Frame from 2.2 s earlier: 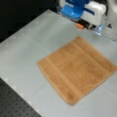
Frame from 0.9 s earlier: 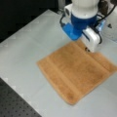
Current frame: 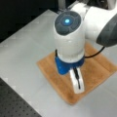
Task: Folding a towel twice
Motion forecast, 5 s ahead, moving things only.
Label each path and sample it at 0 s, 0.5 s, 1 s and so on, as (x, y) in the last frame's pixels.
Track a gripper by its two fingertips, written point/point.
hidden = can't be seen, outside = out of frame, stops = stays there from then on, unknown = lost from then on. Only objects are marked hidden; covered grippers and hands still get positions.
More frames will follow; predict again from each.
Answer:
gripper: (72, 68)/(77, 84) (72, 76)/(74, 93) (72, 83)/(73, 101) (69, 89)/(69, 107) (69, 92)/(69, 110) (74, 94)/(73, 112) (71, 92)/(71, 109) (70, 92)/(70, 109) (70, 91)/(70, 109) (70, 94)/(70, 106) (70, 99)/(70, 100)

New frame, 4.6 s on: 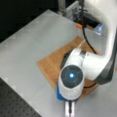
brown towel: (77, 69) (77, 69) (77, 69) (77, 68) (79, 66) (82, 64) (83, 62) (84, 61) (86, 59) (88, 58) (89, 58)
gripper: (70, 94)/(70, 105) (70, 99)/(70, 100) (71, 97)/(71, 98) (73, 95)/(73, 96) (84, 85)/(84, 86) (95, 74)/(95, 74) (99, 66)/(99, 67) (102, 60)/(102, 61) (107, 56)/(107, 57) (114, 55)/(114, 55) outside

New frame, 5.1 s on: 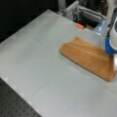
gripper: outside (115, 57)/(115, 57) (115, 54)/(115, 61) outside outside (114, 54)/outside (110, 63)/(115, 79) (107, 69)/(115, 85) (108, 71)/(115, 86) (107, 72)/(114, 87) (105, 73)/(112, 88)

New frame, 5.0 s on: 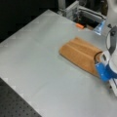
brown towel: (89, 59) (89, 59) (89, 59) (89, 59) (89, 59) (89, 59) (89, 57) (87, 55) (86, 53) (83, 50) (81, 48)
gripper: (105, 73)/(112, 88) (105, 73)/(111, 87) (105, 71)/(111, 86) (105, 72)/(111, 87) (107, 76)/(109, 82) (108, 78)/(109, 79) (110, 70)/(110, 70) (103, 66)/(103, 67) (92, 52)/(93, 52) (78, 42)/(78, 43) (71, 42)/(72, 42)

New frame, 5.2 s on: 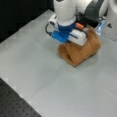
brown towel: (80, 47) (78, 48) (77, 48) (75, 48) (74, 47) (74, 47) (74, 47) (74, 47) (74, 47) (74, 47) (75, 48)
gripper: (68, 43)/(69, 43) (64, 45)/(64, 45) (61, 47)/(62, 47) (59, 50)/(60, 50) (59, 50)/(60, 50) (59, 50)/(60, 50) (59, 50)/(60, 50) (59, 50)/(60, 50) (59, 50)/(60, 50) (57, 48)/(59, 49) (53, 46)/(62, 50)

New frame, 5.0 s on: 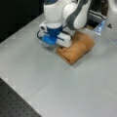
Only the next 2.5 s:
gripper: (53, 46)/(62, 50) (51, 39)/(62, 43) (55, 33)/(62, 36) (63, 30)/(64, 31) (68, 32)/(68, 32) (69, 31)/(75, 34)

